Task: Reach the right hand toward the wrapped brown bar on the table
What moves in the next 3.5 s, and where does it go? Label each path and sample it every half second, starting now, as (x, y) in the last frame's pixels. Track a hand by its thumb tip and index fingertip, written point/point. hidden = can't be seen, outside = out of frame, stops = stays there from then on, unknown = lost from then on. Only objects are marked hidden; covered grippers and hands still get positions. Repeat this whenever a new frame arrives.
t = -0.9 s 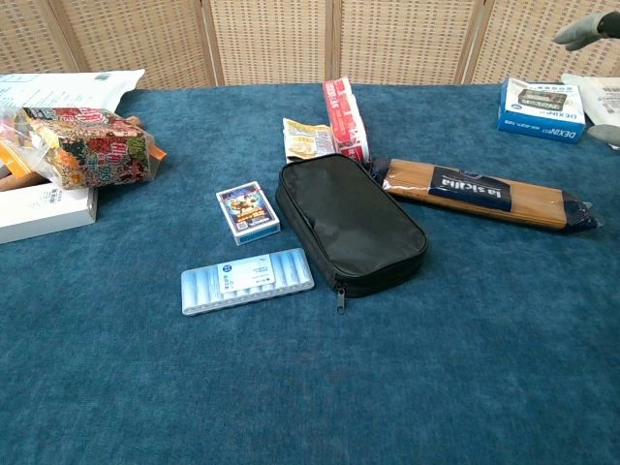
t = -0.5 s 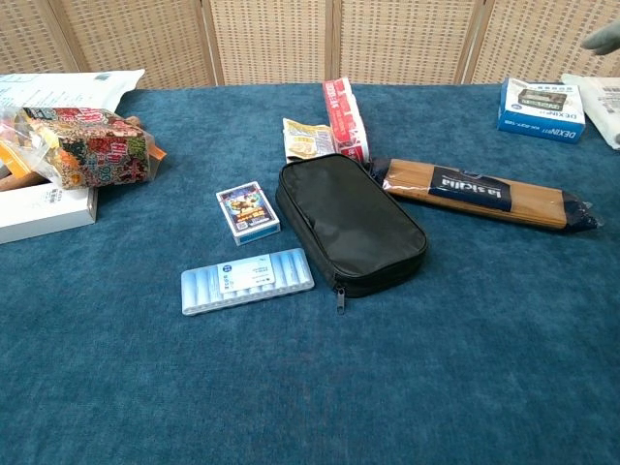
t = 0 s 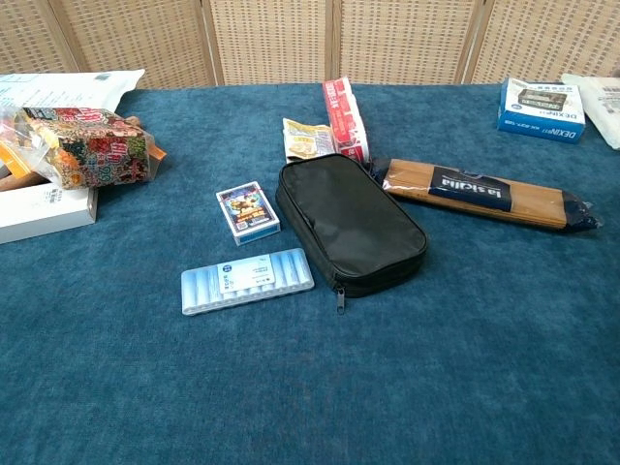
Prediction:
wrapped brown spaghetti pack: (483, 193) (483, 193) (483, 193) (483, 193) (483, 196) (500, 193) (509, 130) (516, 41)
right robot hand: outside (532, 206)/(497, 121) (472, 211)/(443, 139) (463, 214)/(438, 148) (457, 211)/(448, 158) (471, 204)/(465, 156) (479, 146)/(475, 88) (473, 58)/(473, 22)

